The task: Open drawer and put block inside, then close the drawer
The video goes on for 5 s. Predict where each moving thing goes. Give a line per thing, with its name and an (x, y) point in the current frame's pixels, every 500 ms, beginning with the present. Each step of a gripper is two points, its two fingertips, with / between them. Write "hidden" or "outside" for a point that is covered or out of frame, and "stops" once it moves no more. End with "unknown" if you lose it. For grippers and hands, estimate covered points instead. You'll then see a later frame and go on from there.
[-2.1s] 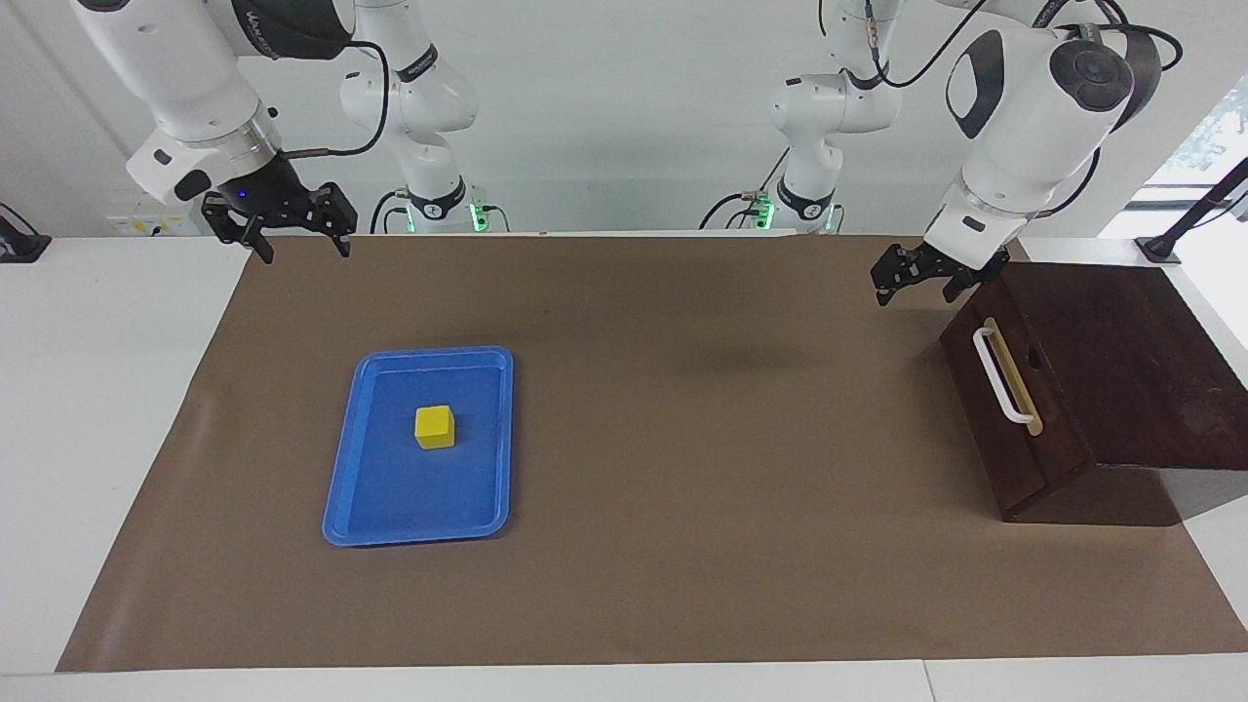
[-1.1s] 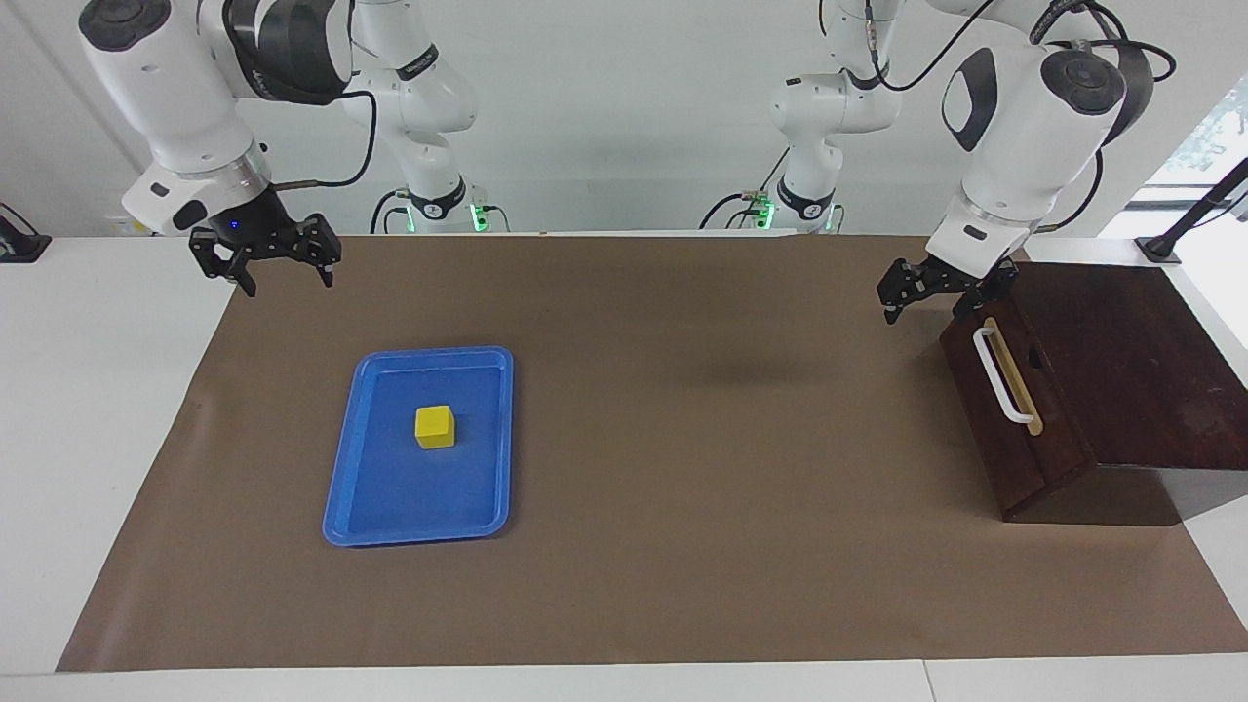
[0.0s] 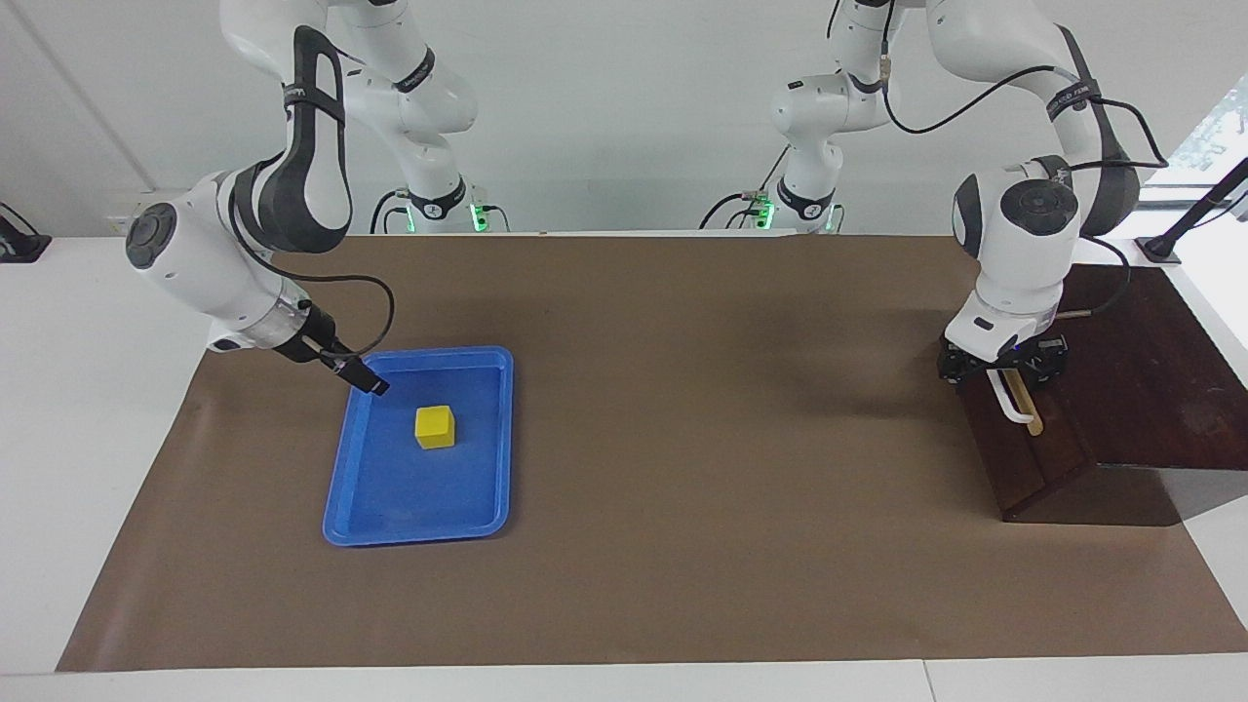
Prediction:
yellow block: (435, 425) (435, 425) (435, 425) (435, 425) (435, 425) (435, 425) (436, 424) (435, 427) (520, 385) (617, 362) (647, 354)
wooden drawer with white handle: (1084, 384) (1084, 384) (1079, 384) (1042, 384) (987, 383) stops
robot's left gripper: (961, 390)/(1028, 387) (949, 392)/(1014, 390) (941, 396)/(1005, 392) (888, 402)/(949, 397) (830, 399)/(889, 392) (825, 386)/(884, 378) (819, 345)/(872, 323) (756, 284)/(778, 242) (759, 349)/(752, 299) (716, 380)/(702, 330) (677, 384)/(666, 335)
robot's right gripper: (352, 362)/(383, 389) (395, 389)/(406, 431) (407, 402)/(416, 447) (417, 402)/(424, 449) (420, 401)/(427, 448) (423, 402)/(428, 447) (428, 413)/(432, 440) (427, 417)/(430, 444) (511, 373)/(518, 402) (606, 350)/(615, 378) (642, 340)/(649, 369)

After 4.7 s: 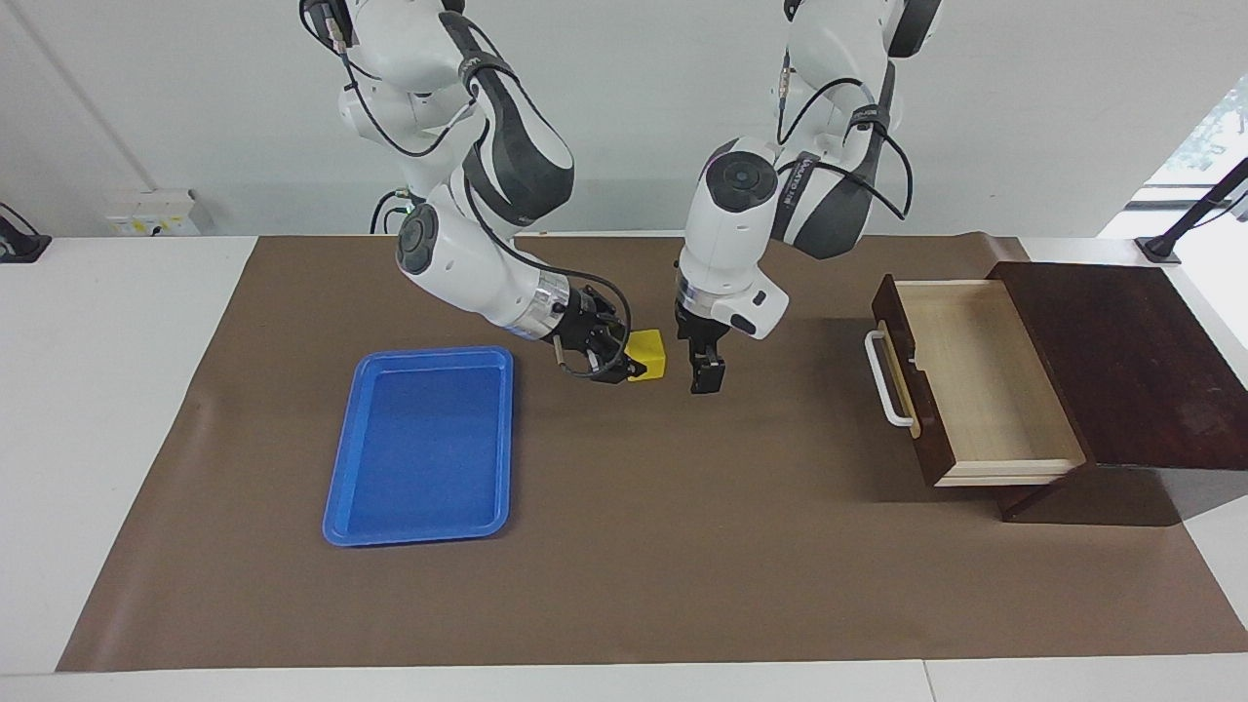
yellow block: (643, 355) (649, 353) (649, 353) (650, 353) (667, 354) (811, 346) (939, 347) (948, 358) (952, 359) stops
robot's left gripper: (699, 391)/(685, 341) (665, 379)/(655, 330) (664, 378)/(656, 340) (665, 377)/(658, 349) (675, 380)/(668, 352) (841, 363)/(834, 331) (955, 376)/(943, 346) (980, 382)/(968, 353) (964, 383)/(953, 355) (971, 388)/(952, 340) (887, 391)/(875, 342)
robot's right gripper: (631, 342)/(639, 371) (642, 341)/(649, 370) (642, 340)/(649, 370) (642, 339)/(649, 369) (627, 334)/(635, 386) (609, 344)/(613, 397) (512, 336)/(526, 386) (428, 319)/(465, 353) (329, 305)/(390, 314) (257, 286)/(333, 278) (246, 262)/(322, 255)

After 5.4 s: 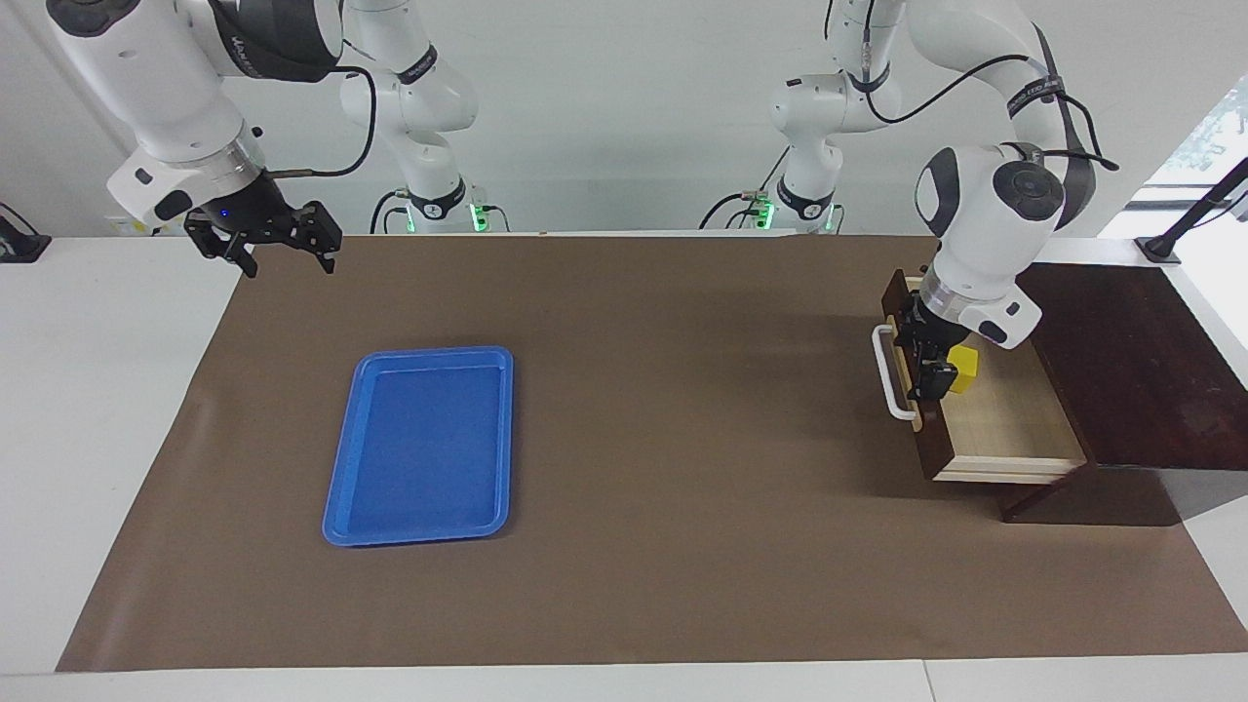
yellow block: (955, 369) (981, 369) (995, 369) hidden hidden hidden hidden hidden hidden hidden hidden
wooden drawer with white handle: (985, 380) (1010, 380) (1048, 382) (1082, 384) stops
robot's left gripper: (914, 397)/(901, 349) (942, 397)/(927, 349) (973, 395)/(959, 347) (1016, 389)/(1002, 343) (1015, 389)/(1003, 342) (1000, 389)/(995, 343) (935, 341)/(956, 299) (885, 290)/(937, 270) (883, 300)/(941, 287) (870, 279)/(931, 275) (870, 284)/(931, 280)

